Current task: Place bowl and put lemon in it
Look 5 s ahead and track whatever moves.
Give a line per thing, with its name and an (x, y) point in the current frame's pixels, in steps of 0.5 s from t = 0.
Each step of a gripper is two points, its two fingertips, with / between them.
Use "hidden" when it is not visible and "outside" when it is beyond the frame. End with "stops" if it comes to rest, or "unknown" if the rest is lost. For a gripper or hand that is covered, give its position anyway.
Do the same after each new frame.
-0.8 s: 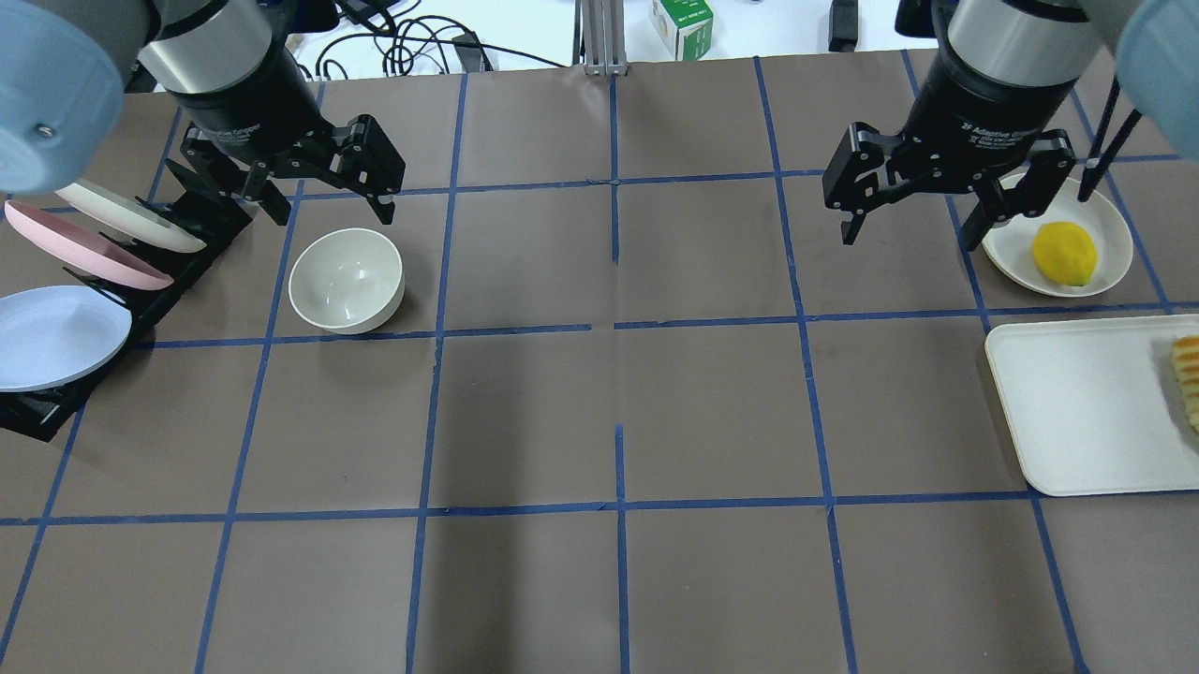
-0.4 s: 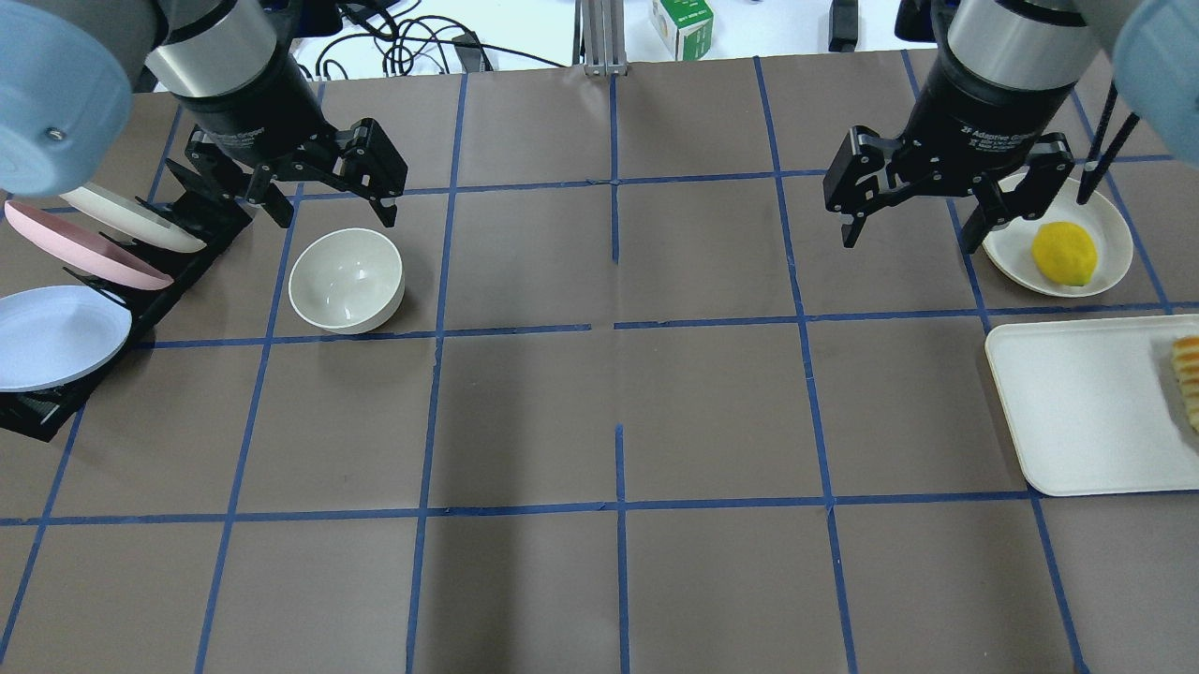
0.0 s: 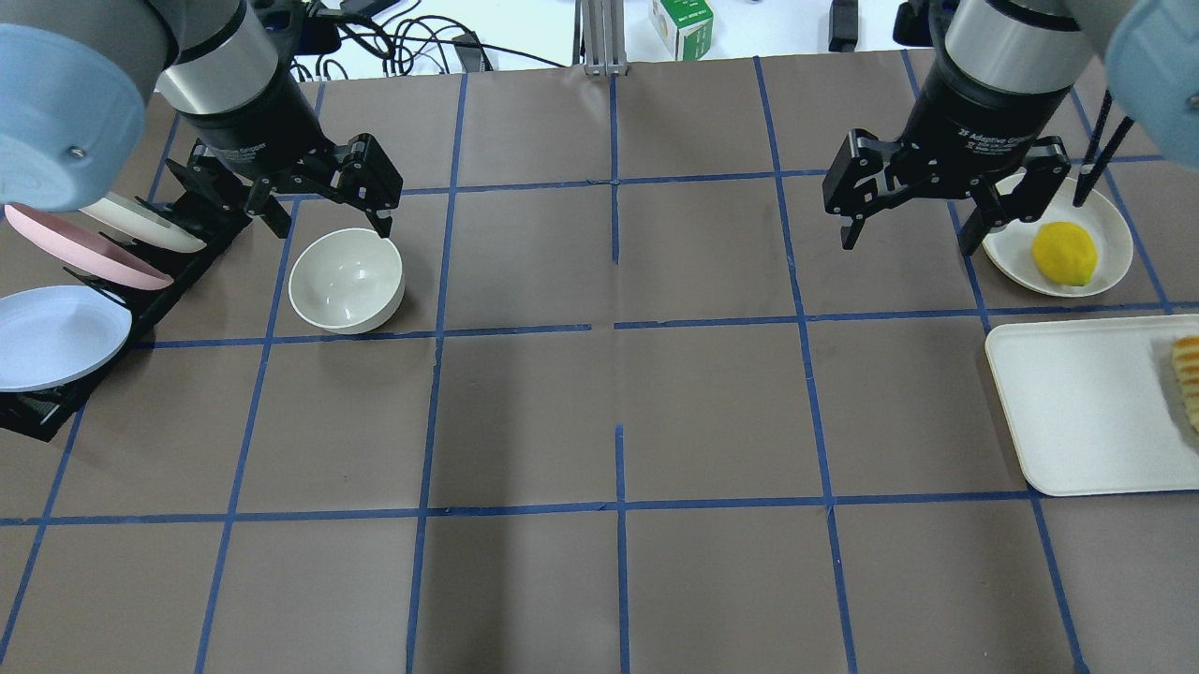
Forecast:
white bowl: (347, 281) (347, 281) (347, 281) (347, 281) (347, 281) (378, 267) (507, 271) (595, 282) (605, 292) (614, 301) (614, 301)
yellow lemon: (1064, 253) (1064, 253) (1064, 253) (1064, 253) (1064, 253) (1060, 257) (1070, 252) (1055, 232) (936, 227) (818, 225) (709, 244)
robot's left gripper: (292, 231)/(383, 229) (250, 252)/(324, 248) (260, 272)/(322, 268) (275, 286)/(328, 282) (307, 287)/(310, 287) (326, 277)/(326, 277) (463, 282)/(463, 282) (550, 296)/(550, 296) (562, 309)/(564, 308) (445, 256)/(504, 249) (311, 201)/(393, 203)
robot's right gripper: (848, 243)/(956, 249) (850, 213)/(946, 217) (985, 194)/(1072, 192) (1058, 210)/(1134, 204) (1028, 235)/(1093, 226) (1016, 253)/(1077, 242) (1029, 262)/(1073, 255) (1011, 229)/(1060, 222) (900, 212)/(954, 208) (782, 222)/(836, 225) (682, 236)/(734, 244)

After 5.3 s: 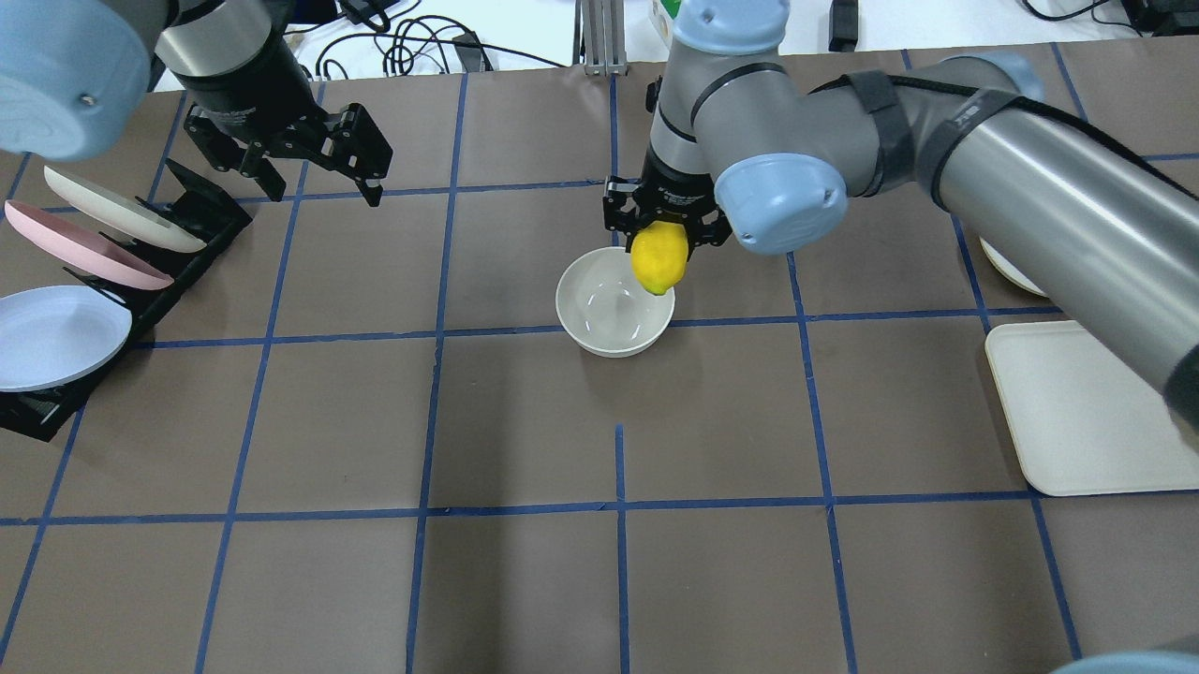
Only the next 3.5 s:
yellow lemon: (658, 257) (615, 294) (611, 311) stops
robot's right gripper: (633, 248)/(684, 256) (589, 284)/(636, 289) (589, 303)/(634, 308) (591, 314)/(635, 319) (588, 297)/(654, 303) (632, 271)/(707, 279) (742, 251)/(832, 265) (788, 237)/(885, 251)

